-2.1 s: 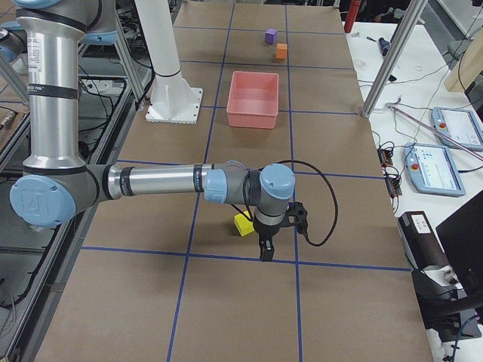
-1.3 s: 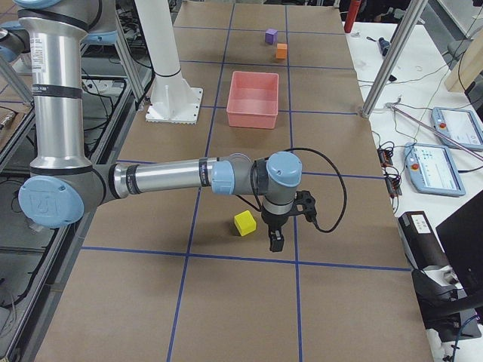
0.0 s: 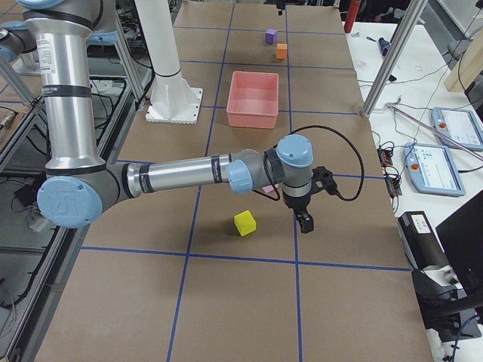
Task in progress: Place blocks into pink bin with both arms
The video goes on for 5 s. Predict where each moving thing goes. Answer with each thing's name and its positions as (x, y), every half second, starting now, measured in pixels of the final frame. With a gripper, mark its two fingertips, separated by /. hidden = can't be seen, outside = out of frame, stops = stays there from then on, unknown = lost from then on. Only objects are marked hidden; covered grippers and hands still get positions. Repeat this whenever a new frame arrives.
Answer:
orange block: (281, 51) (281, 51) (281, 51) (281, 51) (281, 51) (280, 52) (273, 58) (266, 64) (263, 72) (260, 81) (257, 90)
robot's left gripper: (282, 11)/(279, 16) (282, 35)/(281, 41) (284, 44)/(283, 51) (282, 47)/(281, 55) (282, 50)/(280, 57) (282, 50)/(281, 55) (282, 46)/(282, 52) (265, 64)/(265, 69) (259, 66)/(258, 76) (277, 40)/(272, 49) (285, 23)/(279, 33)
robot's right gripper: (292, 208)/(304, 230) (292, 209)/(304, 232) (291, 210)/(303, 233) (291, 212)/(303, 234) (291, 212)/(302, 235) (291, 212)/(302, 235) (290, 207)/(301, 230) (292, 187)/(300, 209) (287, 170)/(294, 189) (278, 164)/(287, 181) (270, 164)/(280, 180)

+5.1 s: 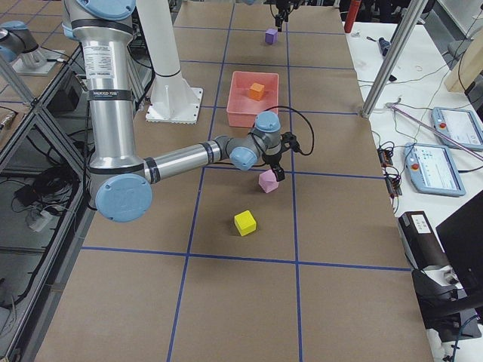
pink block: (269, 181) (270, 173) (272, 166) (273, 158) (271, 131) (268, 101) (261, 89) (258, 99) (260, 112) stops
robot's left gripper: (285, 23)/(279, 32) (285, 23)/(279, 32) (285, 23)/(279, 32) (285, 21)/(280, 30) (287, 10)/(281, 19) (285, 14)/(279, 21) (282, 16)/(275, 22) (281, 18)/(275, 24) (281, 21)/(276, 27) (278, 27)/(273, 32) (274, 30)/(268, 36)
robot's right gripper: (269, 165)/(279, 180) (264, 171)/(273, 186) (264, 173)/(272, 186) (271, 157)/(276, 167) (276, 124)/(278, 134) (271, 97)/(270, 107) (261, 86)/(258, 95) (257, 84)/(253, 95) (261, 80)/(258, 92) (270, 85)/(269, 98) (275, 93)/(276, 106)

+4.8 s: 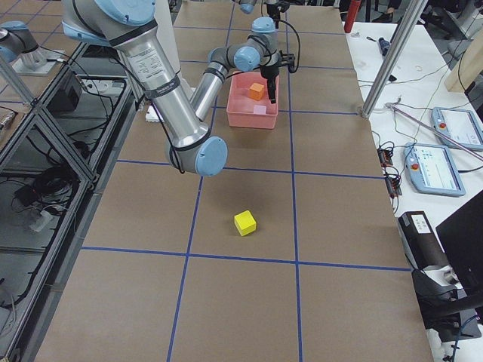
purple block: hidden hidden hidden (274, 36) (281, 35) (271, 58) (261, 81) (250, 103) stops
robot's left gripper: (276, 29)/(270, 35) (272, 32)/(266, 38) (271, 35)/(266, 40) (272, 37)/(269, 40) (281, 34)/(279, 37) (278, 45)/(278, 48) (259, 70)/(258, 75) (249, 74)/(246, 83) (262, 58)/(256, 67) (268, 51)/(262, 60) (268, 51)/(263, 60)
robot's right gripper: (273, 90)/(274, 103) (276, 97)/(278, 110) (280, 106)/(284, 119) (285, 121)/(292, 136) (282, 149)/(290, 166) (267, 176)/(276, 195) (258, 199)/(267, 219) (257, 210)/(266, 230) (254, 208)/(263, 227) (247, 206)/(256, 226) (242, 210)/(251, 229)

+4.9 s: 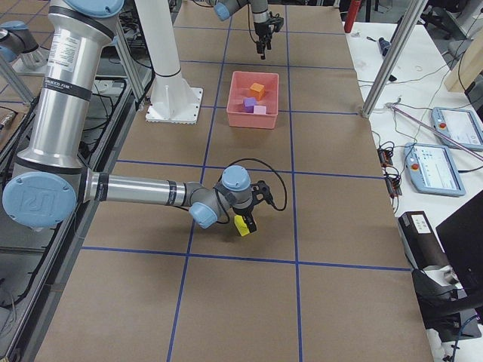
yellow block: (244, 223) (255, 210) (265, 196) (272, 170) (275, 130) (268, 99) (265, 91) (265, 96) (266, 101) hidden hidden
robot's left gripper: (268, 51)/(263, 60) (268, 51)/(263, 60) (276, 40)/(270, 48) (289, 13)/(282, 22) (286, 1)/(281, 10) outside/(280, 1) outside/(279, 0) outside/(279, 0) outside/(276, 1) outside outside
robot's right gripper: (242, 209)/(251, 228) (241, 212)/(250, 229) (256, 198)/(262, 211) (275, 166)/(278, 178) (276, 123)/(278, 135) (272, 91)/(271, 101) (262, 77)/(260, 86) (262, 70)/(259, 82) (273, 71)/(271, 84) (295, 95)/(297, 109) (305, 135)/(312, 152)

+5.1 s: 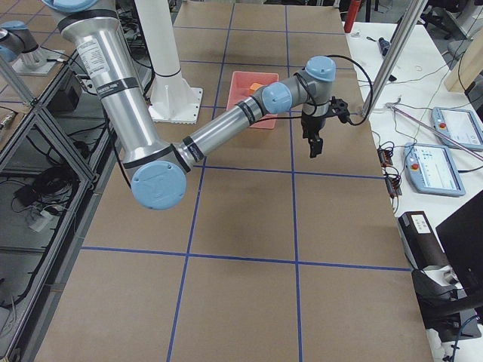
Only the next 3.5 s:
robot's right gripper: (305, 142)/(313, 160) (293, 197)/(301, 220) (265, 235)/(269, 263) (253, 249)/(255, 278) (261, 245)/(264, 274) stops

